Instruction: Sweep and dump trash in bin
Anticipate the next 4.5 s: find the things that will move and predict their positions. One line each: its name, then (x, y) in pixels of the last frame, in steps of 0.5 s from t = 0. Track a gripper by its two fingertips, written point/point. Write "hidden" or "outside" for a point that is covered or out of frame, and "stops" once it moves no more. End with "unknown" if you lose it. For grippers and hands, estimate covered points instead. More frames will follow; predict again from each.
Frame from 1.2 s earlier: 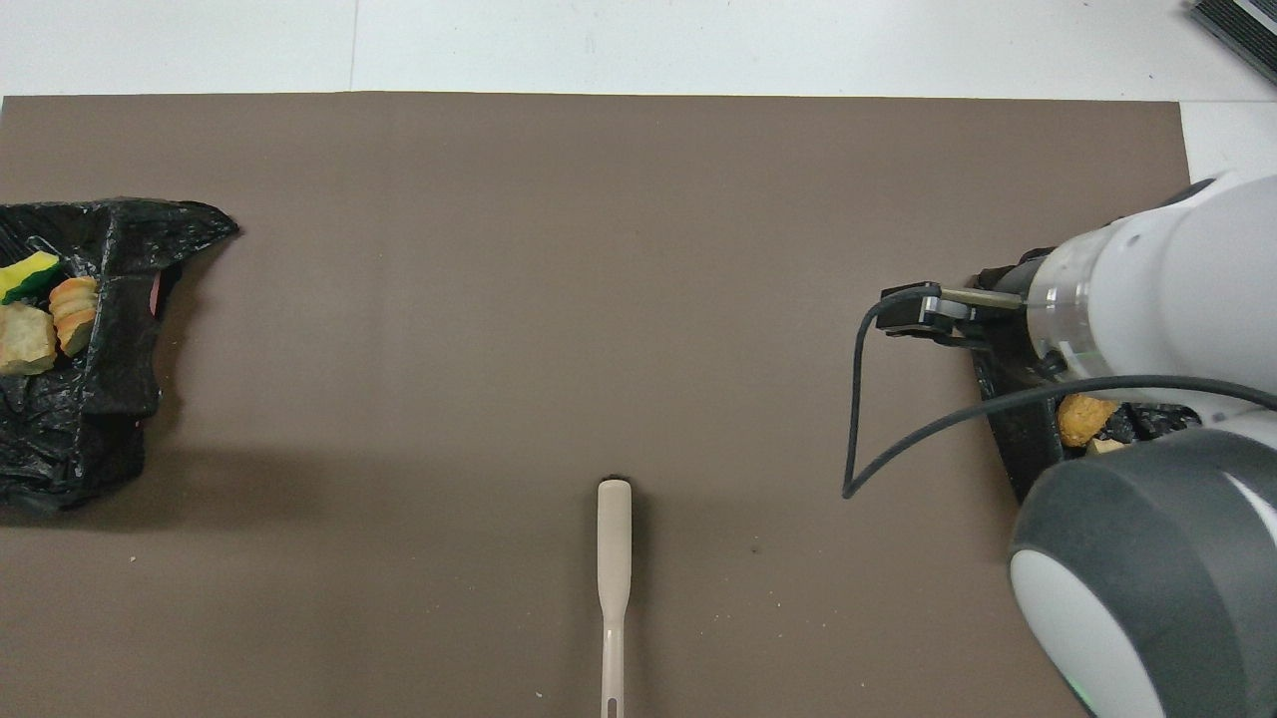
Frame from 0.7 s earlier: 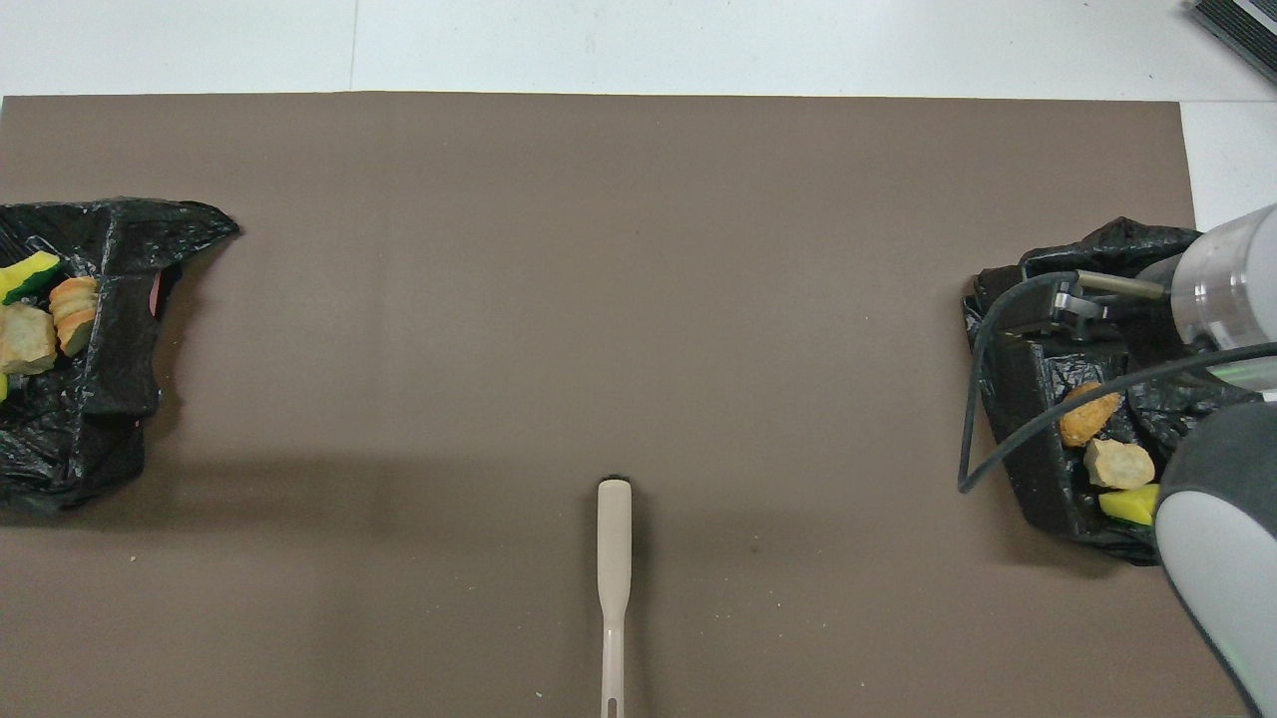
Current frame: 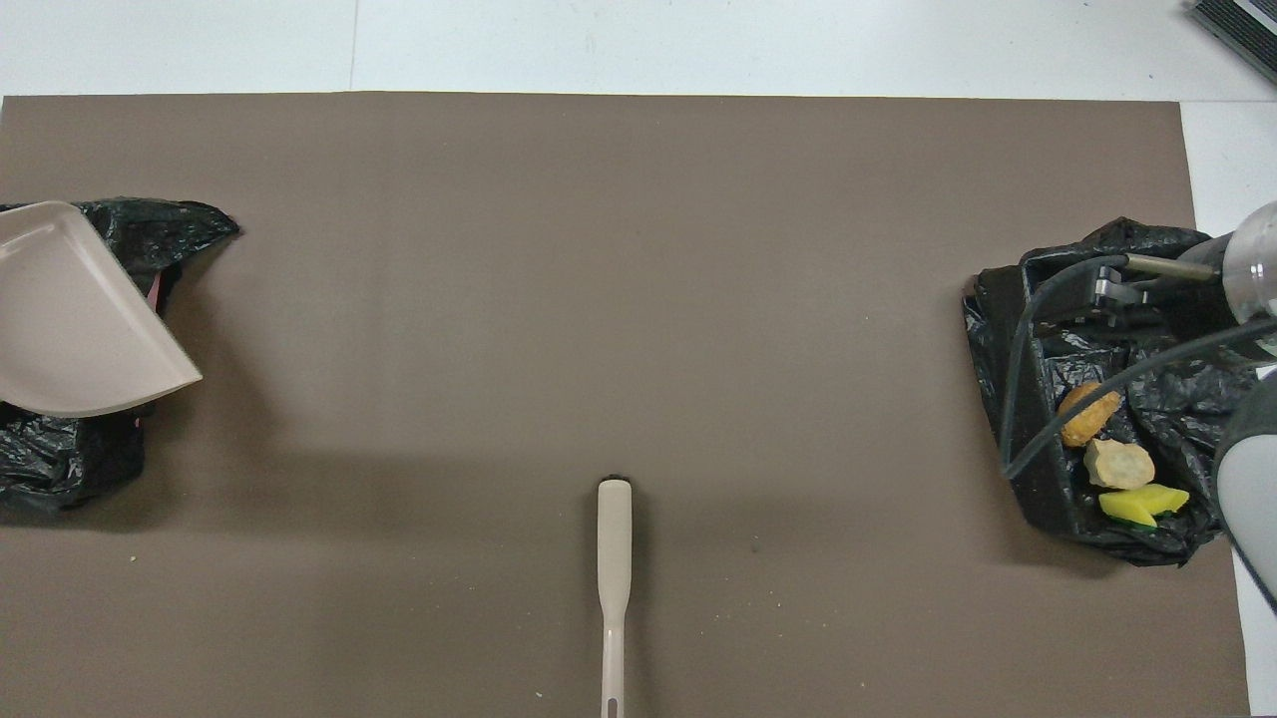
beige dustpan: (52, 325) (179, 294) (364, 282) (519, 272) (608, 297) (623, 315) stops
robot's left gripper: outside (94, 383)/(63, 367) (330, 383)/(298, 376) (524, 367)/(495, 365) (614, 378)/(589, 376) (627, 393)/(592, 391) (577, 341)/(498, 344) (424, 295)/(339, 294) (261, 289)/(169, 285) (171, 316)/(69, 310)

